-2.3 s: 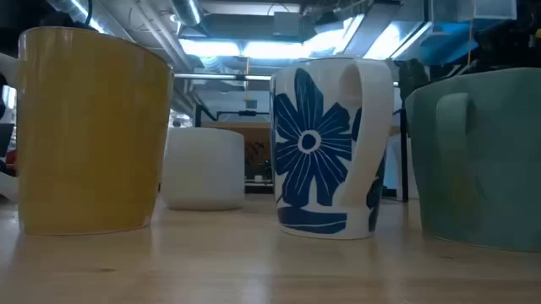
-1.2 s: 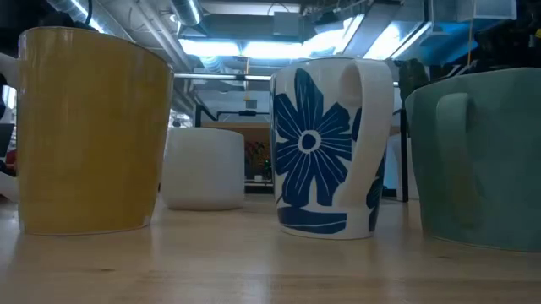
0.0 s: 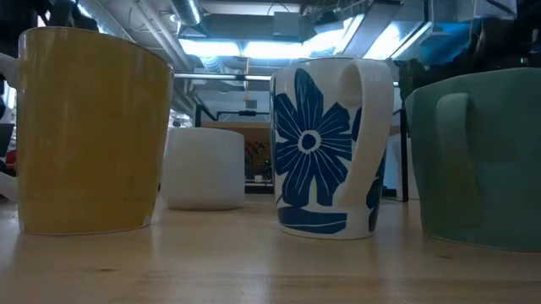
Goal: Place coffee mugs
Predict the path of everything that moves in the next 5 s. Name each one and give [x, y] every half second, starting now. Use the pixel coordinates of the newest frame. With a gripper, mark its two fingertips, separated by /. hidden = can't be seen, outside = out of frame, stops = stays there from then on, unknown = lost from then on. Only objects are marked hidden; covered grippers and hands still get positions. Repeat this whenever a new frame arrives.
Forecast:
robot's left gripper: [152, 71]/[148, 60] outside outside outside [137, 27]/[132, 13] [140, 40]/[136, 28] [143, 44]/[141, 34] stops
robot's right gripper: [412, 73]/[411, 76] outside outside [356, 26]/[344, 32] [369, 101]/[337, 95] [372, 150]/[354, 146] [371, 111]/[370, 111] [325, 49]/[325, 49] [329, 80]/[329, 80] [328, 86]/[328, 86] [328, 86]/[327, 86]

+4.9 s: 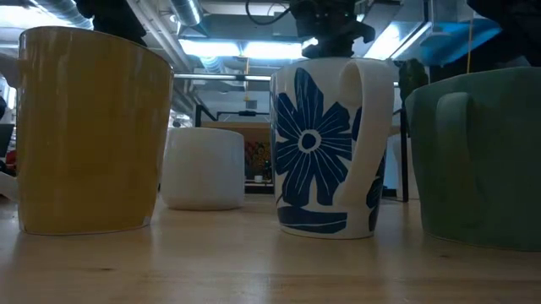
robot's right gripper: [328, 86]/[327, 86] [326, 85]/[320, 86] [332, 65]/[327, 65] [340, 77]/[336, 78] [352, 86]/[350, 85] [342, 109]/[341, 107] [317, 114]/[316, 113] [290, 110]/[291, 109] [289, 82]/[290, 82] [278, 92]/[279, 92] [263, 99]/[263, 99]

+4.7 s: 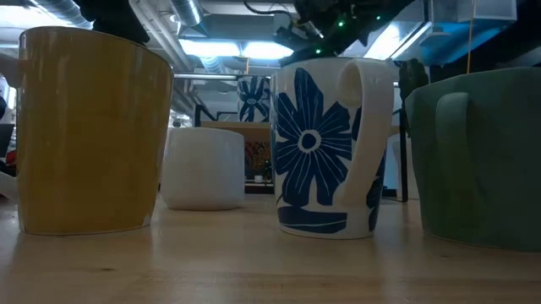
white mug with blue flowers: [257, 101] [254, 102] [252, 102] [248, 102] [248, 103] [243, 103] [239, 104] stops
robot's left gripper: [146, 48]/[146, 40] [146, 48]/[146, 41] [146, 48]/[146, 41] [147, 49]/[148, 42] [168, 35]/[170, 27] [168, 38]/[171, 31] [168, 38]/[171, 31] [168, 38]/[171, 31] [168, 38]/[171, 31] [165, 40]/[165, 32] [158, 48]/[158, 40]
robot's right gripper: [269, 98]/[269, 98] [272, 91]/[272, 91] [269, 101]/[269, 101] [267, 101]/[267, 100] [262, 88]/[262, 88] [253, 99]/[253, 99] [256, 107]/[256, 107] [249, 97]/[249, 97] [254, 97]/[254, 97] [263, 71]/[263, 71] [249, 83]/[231, 75]

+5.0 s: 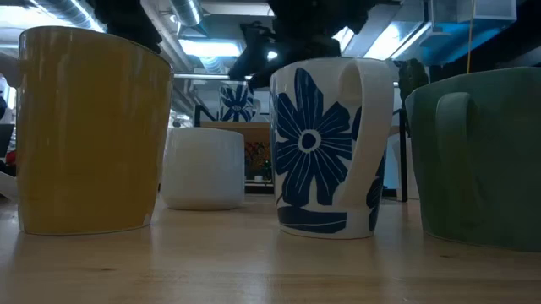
plain white mug: [203, 169] [203, 169] [221, 160] [255, 95] [275, 56] hidden hidden [288, 110] stops
robot's right gripper: [249, 83]/[231, 75] [243, 142]/[223, 128] [254, 172]/[249, 169] [270, 80]/[270, 80] [308, 89]/[308, 89] [313, 110]/[313, 110] [315, 112]/[313, 112] [311, 110]/[300, 108] [305, 101]/[295, 97] [289, 70]/[282, 68] [280, 95]/[280, 94]

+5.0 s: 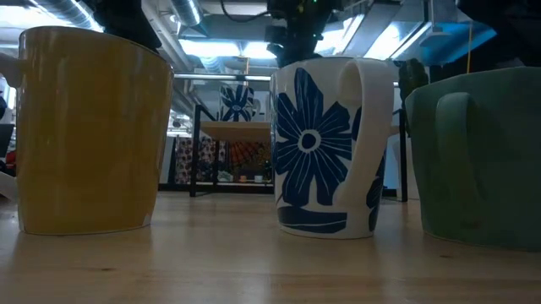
white mug with blue flowers: [330, 148] [330, 148] [330, 148] [330, 148] [330, 148] [343, 144] [318, 86] [320, 86] [329, 94] [339, 106] [341, 106]
green mug: [489, 159] [489, 159] [489, 159] [489, 159] [489, 159] [506, 160] stops
robot's left gripper: [156, 51]/[157, 44] [156, 51]/[157, 45] [155, 51]/[155, 44] [153, 50]/[150, 44] [148, 48]/[143, 39] [149, 50]/[146, 42] [149, 50]/[147, 42] [149, 51]/[147, 42] [150, 51]/[148, 43] [152, 53]/[151, 47] [152, 53]/[151, 47]
robot's right gripper: [280, 95]/[280, 94] [283, 96]/[283, 96] [330, 14]/[317, 21] outside [416, 14]/[360, 31] [422, 141]/[379, 141] [360, 84]/[358, 84] [319, 74]/[319, 74] [338, 94]/[338, 94] [344, 105]/[344, 105] [346, 105]/[344, 106]

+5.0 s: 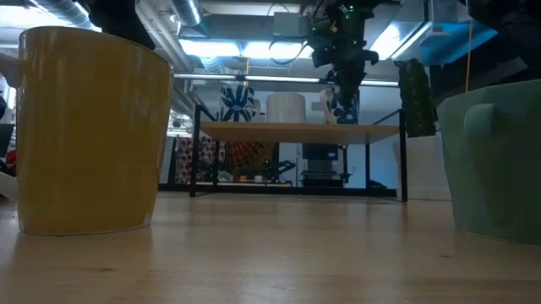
green mug: [508, 161] [508, 161] [508, 161] [508, 161] [508, 161] [508, 161] [508, 161] [508, 161] [505, 161] [471, 137] [405, 91]
robot's left gripper: [152, 53]/[151, 47] [152, 53]/[151, 47] [152, 54]/[152, 48] [157, 45]/[156, 37] [152, 33]/[150, 24] [148, 29]/[144, 19] [143, 31]/[138, 21] stops
robot's right gripper: [346, 105]/[344, 106] [348, 105]/[343, 106] [336, 74]/[333, 73] [335, 26]/[332, 28] outside [441, 35]/[418, 49] [475, 98]/[442, 113] [478, 139]/[443, 150] [465, 148]/[463, 149] [436, 131]/[435, 131] [367, 87]/[367, 87]

